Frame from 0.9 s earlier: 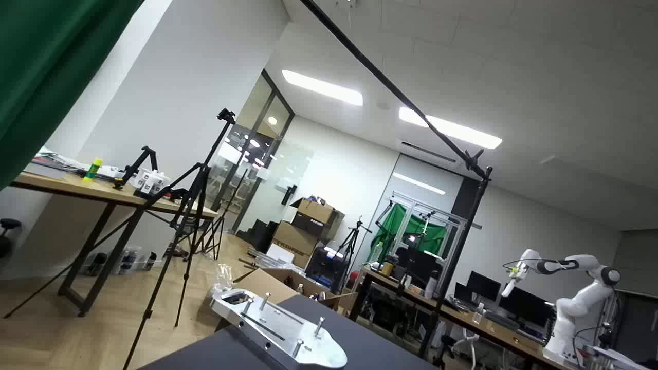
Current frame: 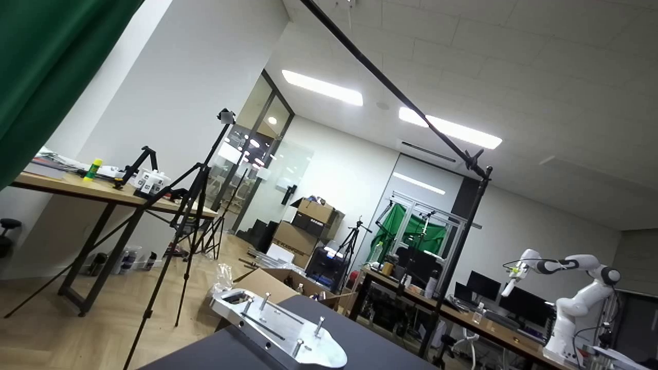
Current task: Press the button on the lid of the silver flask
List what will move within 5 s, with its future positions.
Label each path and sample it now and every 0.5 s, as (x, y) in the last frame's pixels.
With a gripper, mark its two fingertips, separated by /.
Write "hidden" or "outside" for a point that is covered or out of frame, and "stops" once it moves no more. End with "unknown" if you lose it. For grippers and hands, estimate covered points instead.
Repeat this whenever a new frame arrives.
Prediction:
black robot gripper: outside (636, 214)/(643, 216) (602, 282)/(609, 284) (607, 305)/(614, 307) (612, 329)/(620, 331) (617, 351)/(625, 353) (614, 355)/(622, 357) (616, 354)/(624, 356) (620, 338)/(628, 340) (647, 287)/(654, 289) outside

